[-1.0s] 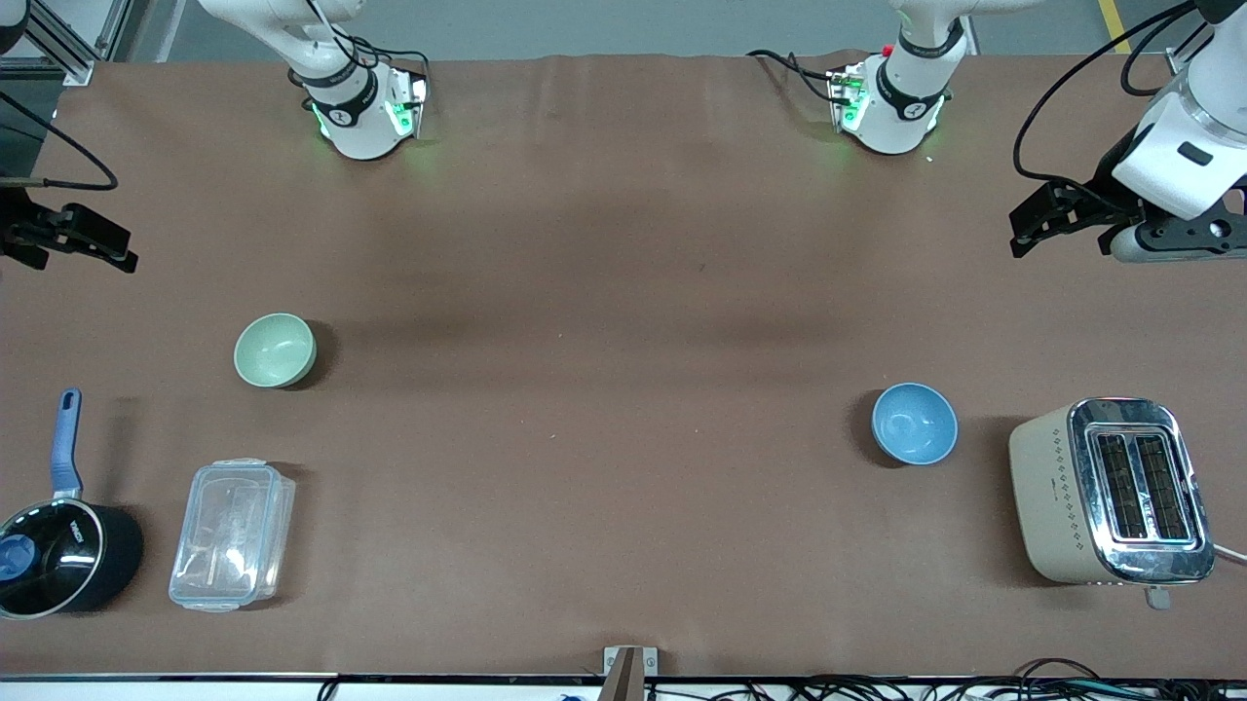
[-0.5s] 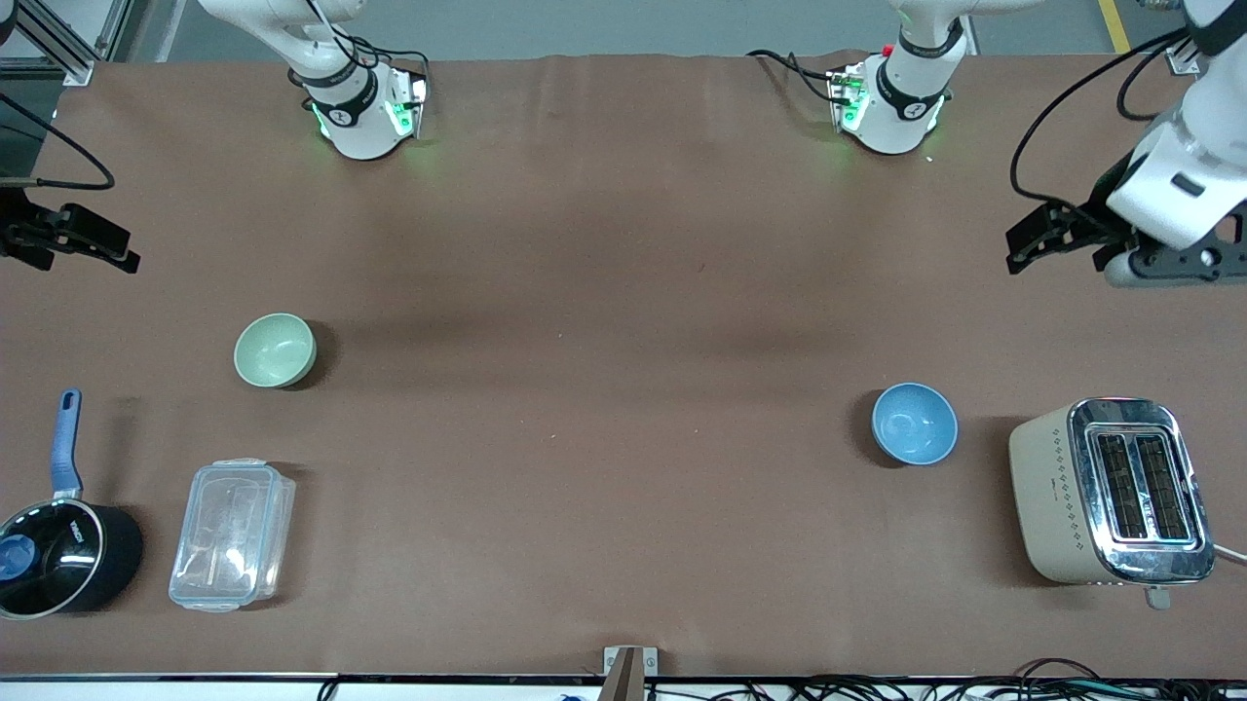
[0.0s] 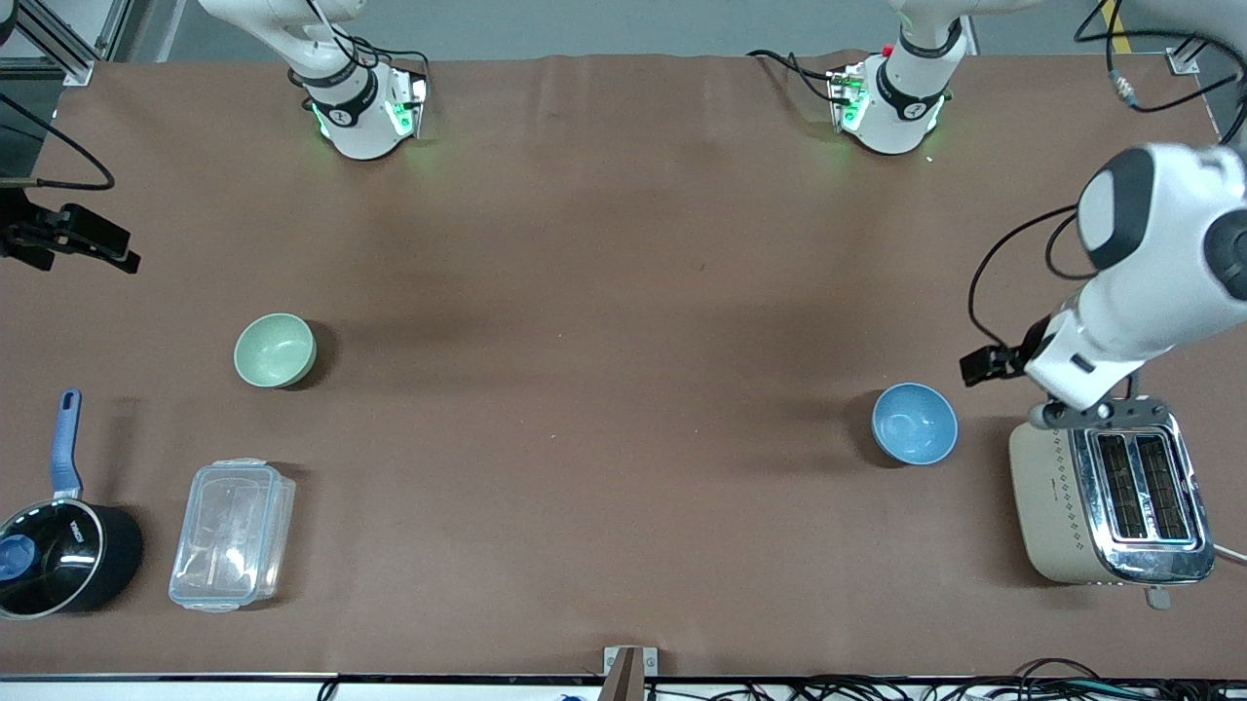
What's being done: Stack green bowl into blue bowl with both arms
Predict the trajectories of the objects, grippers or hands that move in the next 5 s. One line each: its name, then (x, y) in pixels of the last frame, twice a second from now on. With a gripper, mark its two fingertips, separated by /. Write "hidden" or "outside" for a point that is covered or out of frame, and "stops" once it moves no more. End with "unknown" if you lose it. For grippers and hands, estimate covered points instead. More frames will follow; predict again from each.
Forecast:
green bowl: (275, 350) (275, 350) (275, 350) (275, 350) (275, 350) (275, 350) (276, 351) (310, 352) (389, 351) (468, 351) (527, 358)
blue bowl: (914, 425) (914, 425) (911, 425) (893, 428) (822, 427) (697, 397) (612, 364) (592, 359) stops
robot's left gripper: (971, 377)/(1039, 374) (939, 422)/(996, 418) (912, 436)/(951, 434) (923, 436)/(935, 435) (859, 430)/(862, 430) (718, 387)/(721, 386) (635, 355)/(638, 354) (616, 366)/(639, 360) (697, 401)/(756, 386) (882, 396)/(956, 388) (1001, 329)/(1086, 328)
robot's right gripper: (55, 263)/(134, 266) (68, 285)/(142, 289) (119, 321)/(180, 328) (177, 340)/(228, 348) (198, 345)/(242, 351) (221, 348)/(255, 349) (241, 349)/(255, 349) (253, 351)/(255, 351) (310, 350)/(312, 351) (439, 336)/(442, 337) (506, 334)/(508, 335)

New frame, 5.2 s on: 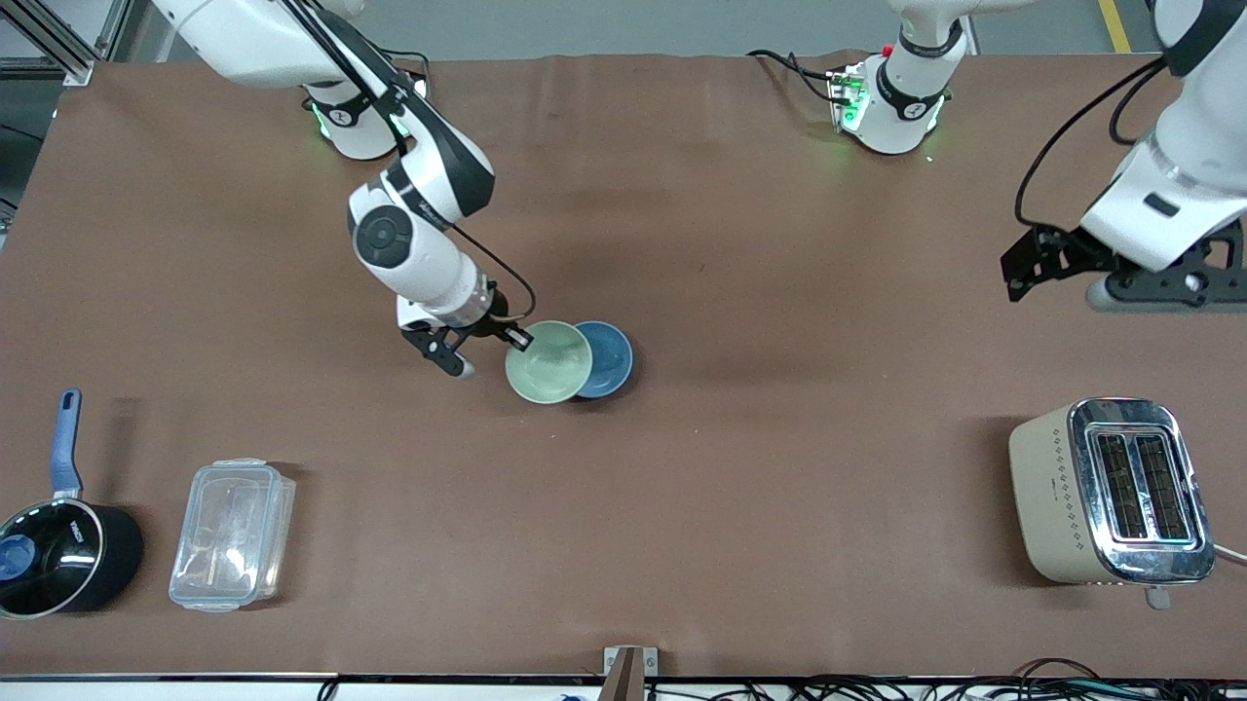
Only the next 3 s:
green bowl: (549, 362) (583, 360) stops
robot's left gripper: (1015, 295)/(1102, 295) (1014, 244)/(1098, 245) (1026, 245)/(1110, 244) (1031, 246)/(1115, 245) (1034, 247)/(1118, 246) stops
robot's right gripper: (522, 342)/(524, 343) (556, 338)/(558, 339) (563, 332)/(566, 333) (556, 333)/(566, 340) (434, 343)/(482, 366) (249, 332)/(315, 344) (89, 276)/(165, 282)

